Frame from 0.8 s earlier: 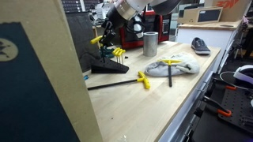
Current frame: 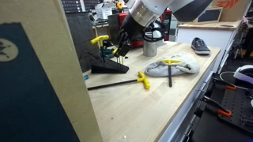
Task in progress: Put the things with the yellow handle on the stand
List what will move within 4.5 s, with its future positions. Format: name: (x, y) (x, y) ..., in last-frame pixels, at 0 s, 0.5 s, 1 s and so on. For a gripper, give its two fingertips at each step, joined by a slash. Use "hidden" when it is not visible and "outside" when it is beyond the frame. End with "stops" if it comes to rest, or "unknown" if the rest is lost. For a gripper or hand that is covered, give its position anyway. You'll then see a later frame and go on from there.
gripper: (117, 41)/(116, 56) (121, 50)/(122, 65) (121, 50)/(122, 66) (132, 64)/(132, 78) (135, 67)/(133, 79) (134, 72)/(132, 83) (138, 54)/(137, 64) (148, 31)/(148, 39) (156, 22)/(154, 28) (164, 17)/(160, 19)

